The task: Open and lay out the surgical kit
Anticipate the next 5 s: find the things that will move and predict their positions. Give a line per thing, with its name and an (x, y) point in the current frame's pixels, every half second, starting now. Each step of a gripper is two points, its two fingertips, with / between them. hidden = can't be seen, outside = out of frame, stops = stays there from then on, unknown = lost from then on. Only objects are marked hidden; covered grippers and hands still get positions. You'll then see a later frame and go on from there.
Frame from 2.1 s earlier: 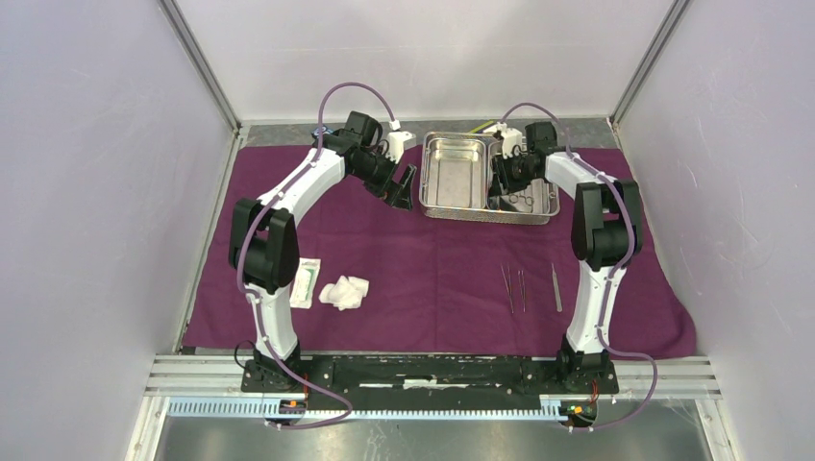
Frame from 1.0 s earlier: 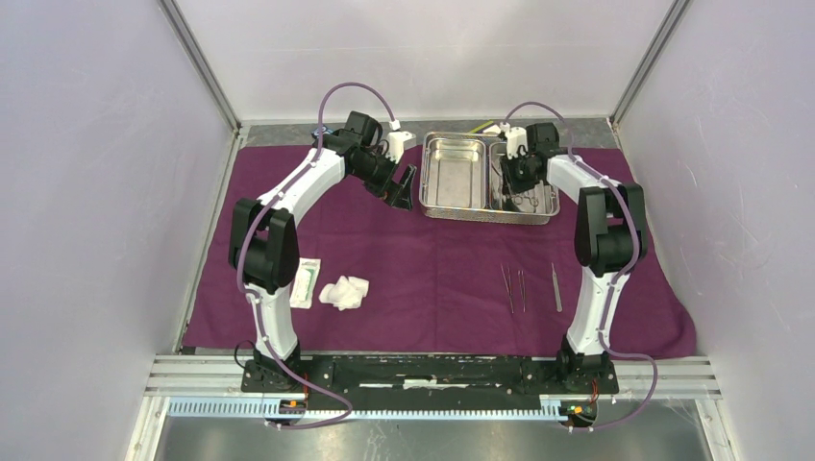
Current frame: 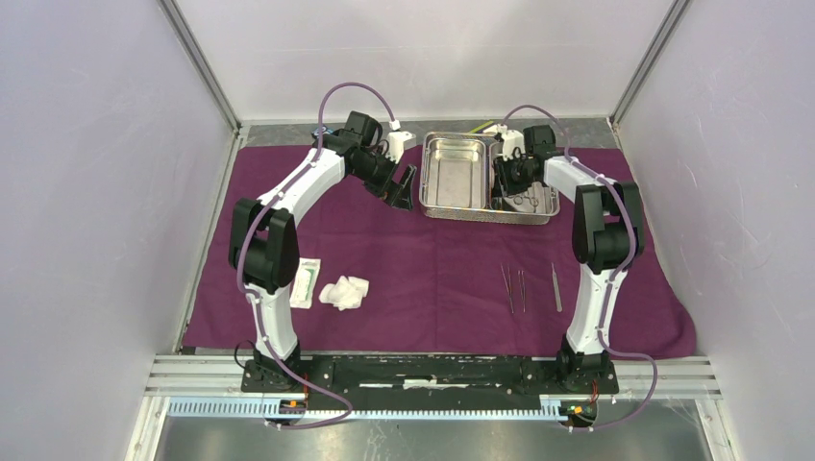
thin metal tweezers: (498, 188) (498, 188) (499, 188) (504, 179) (501, 161) (479, 167) (461, 179) stops
robot's left gripper: (393, 195)/(412, 208) (392, 197)/(411, 211) (392, 198)/(411, 211) (391, 196)/(411, 210) (398, 174)/(419, 187) (426, 157)/(447, 153) (435, 173)/(454, 162) (443, 169)/(456, 161) (450, 164)/(459, 158) (451, 165)/(456, 162) (453, 165)/(454, 164)
robot's right gripper: (493, 194)/(499, 192) (492, 194)/(496, 192) (497, 191)/(498, 191) (502, 181)/(502, 181) (502, 153)/(502, 153) (467, 170)/(467, 169) (455, 175)/(455, 174) stops

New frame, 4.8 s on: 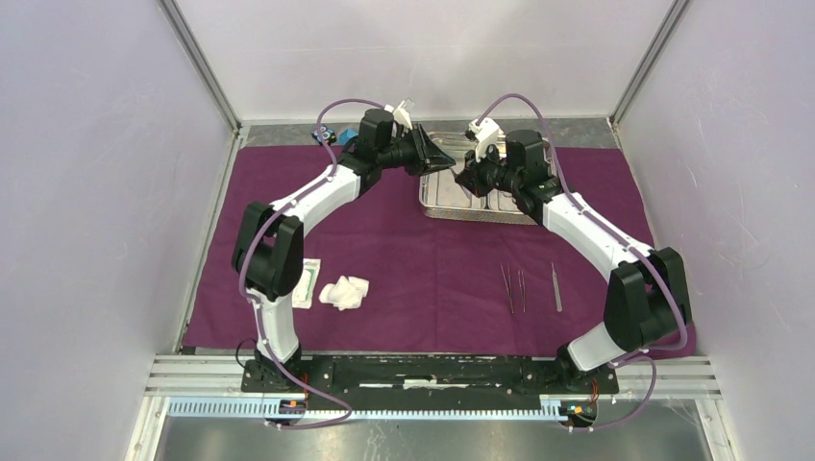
thin metal tweezers: (461, 182) (461, 182) (460, 188) (460, 204) (460, 211) (460, 212) (460, 213) (460, 213) (459, 214) (458, 214) (466, 212)
robot's left gripper: (452, 165)/(455, 163) (453, 165)/(453, 165) (458, 171)/(458, 171) (458, 188)/(458, 188) (458, 192)/(458, 192) (456, 198)/(456, 198) (456, 198)/(456, 198) (456, 197)/(456, 197) (456, 198)/(456, 198) (456, 199)/(456, 199) (455, 192)/(455, 202)
robot's right gripper: (456, 178)/(456, 177) (455, 179)/(457, 177) (453, 197)/(466, 181) (457, 209)/(462, 195) (456, 222)/(458, 212) (455, 218)/(457, 212) (453, 214)/(454, 211) stops

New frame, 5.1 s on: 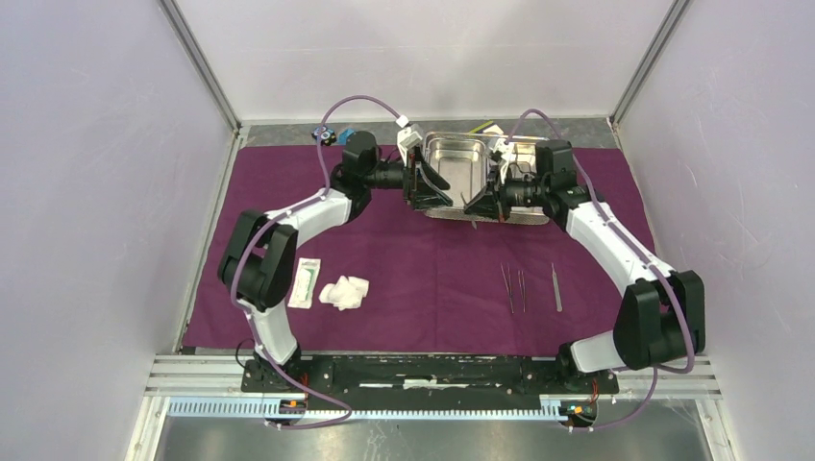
thin metal tweezers: (469, 211) (504, 251) (518, 270) (518, 277) (518, 281) (516, 286) (514, 289) (514, 288) (510, 279) (498, 278) (495, 288)
robot's left gripper: (449, 186)/(452, 201) (401, 164)/(422, 181) (383, 183)/(409, 198) (380, 180)/(406, 195) (377, 183)/(404, 197) (378, 183)/(404, 197) (378, 183)/(404, 197) (377, 187)/(403, 201) stops
robot's right gripper: (464, 209)/(464, 209) (506, 255)/(506, 255) (519, 272)/(519, 272) (515, 274)/(515, 274) (514, 280)/(514, 280) (514, 288)/(514, 288) (514, 289)/(514, 289) (514, 290)/(514, 290) (507, 278)/(507, 278) (492, 276)/(492, 276) (494, 293)/(494, 293)

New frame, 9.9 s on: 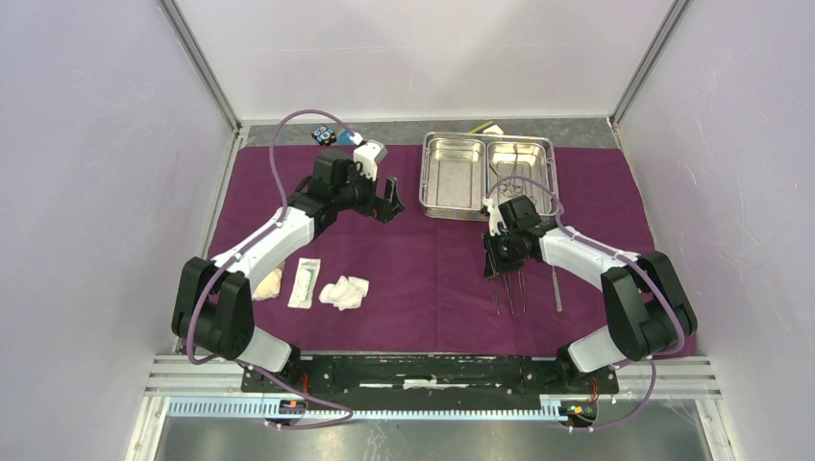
robot's left gripper: (377, 194)/(403, 207) (377, 195)/(403, 208) (377, 196)/(403, 209) (377, 196)/(403, 209) (376, 195)/(402, 208) (364, 189)/(392, 201) (348, 173)/(378, 184) (350, 183)/(379, 192) stops
robot's right gripper: (485, 275)/(487, 274) (485, 276)/(487, 275) (486, 275)/(488, 275) (485, 275)/(488, 274) (484, 264)/(488, 263) (490, 210)/(499, 207) (507, 174)/(531, 167) (497, 168)/(513, 159) (496, 183)/(508, 175) (497, 182)/(507, 176) (502, 178)/(504, 177)

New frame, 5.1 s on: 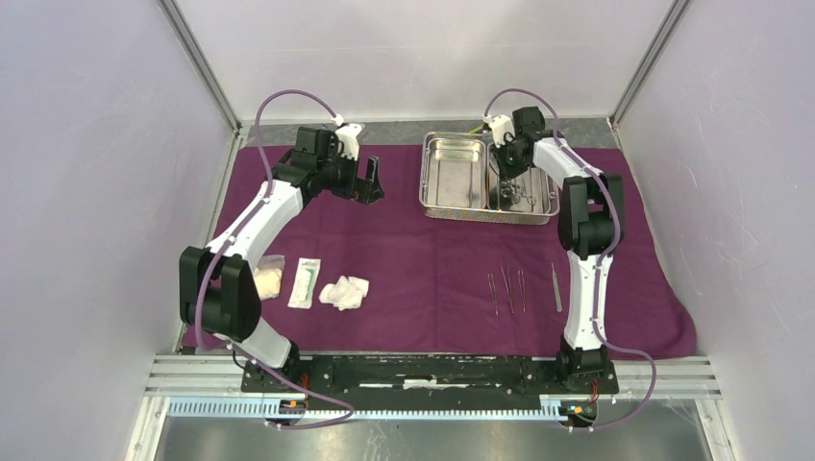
metal surgical scissors: (514, 174) (514, 174) (514, 174) (514, 174) (514, 174) (514, 174) (514, 174) (515, 174) (516, 173) (517, 160) (516, 152)
robot's left gripper: (356, 185)/(383, 194) (357, 185)/(384, 194) (357, 185)/(384, 195) (358, 186)/(385, 195) (360, 187)/(386, 195) (360, 187)/(386, 196) (362, 188)/(388, 196) (364, 191)/(389, 198) (364, 190)/(389, 198) (365, 188)/(390, 196) (384, 172)/(407, 173)
robot's right gripper: (503, 177)/(504, 176) (505, 174)/(505, 174) (504, 176)/(511, 171) (512, 168)/(520, 165) (510, 174)/(518, 171) (512, 174)/(518, 171) (514, 172)/(516, 172) (515, 174)/(517, 173) (515, 173)/(516, 173) (514, 157)/(516, 157) (491, 146)/(492, 145)

